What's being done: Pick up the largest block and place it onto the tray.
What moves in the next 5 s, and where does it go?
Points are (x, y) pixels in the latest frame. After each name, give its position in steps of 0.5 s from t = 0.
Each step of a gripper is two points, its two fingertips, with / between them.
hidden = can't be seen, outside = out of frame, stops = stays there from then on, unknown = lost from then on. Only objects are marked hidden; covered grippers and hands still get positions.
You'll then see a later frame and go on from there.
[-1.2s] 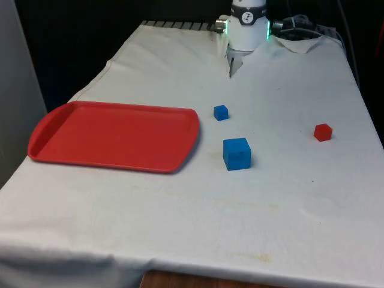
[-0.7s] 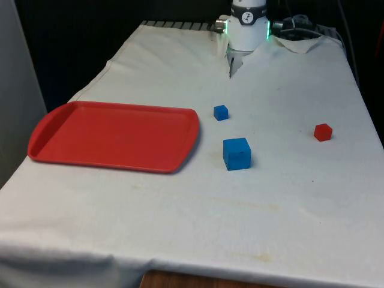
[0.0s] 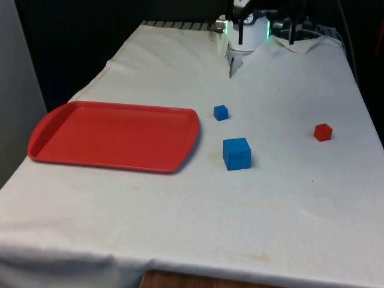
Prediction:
large blue block: (237, 154) (237, 154) (237, 154) (237, 154) (237, 154) (237, 154) (236, 154) (234, 155) (234, 144) (235, 133) (228, 122)
black two-finger gripper: (241, 44)/(291, 44) (243, 70)/(293, 70) (239, 92)/(286, 92) (231, 111)/(277, 111) (222, 127)/(266, 127) (212, 143)/(254, 143) (216, 151)/(251, 149) (220, 158)/(247, 156) (220, 148)/(247, 145) (220, 137)/(248, 134) (213, 127)/(241, 125)

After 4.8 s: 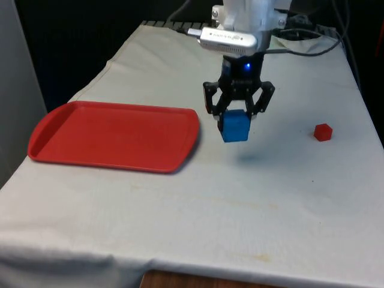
large blue block: (235, 126) (217, 117) (199, 108) (181, 99) (162, 106) (143, 113) (132, 125) (132, 129) stops
black two-finger gripper: (220, 130)/(248, 128) (203, 121)/(231, 120) (185, 112)/(213, 112) (168, 103)/(195, 104) (149, 110)/(176, 111) (131, 117)/(156, 118) (120, 127)/(145, 129) (113, 128)/(150, 129) (109, 120)/(149, 122) (106, 111)/(147, 113) (107, 101)/(150, 104)

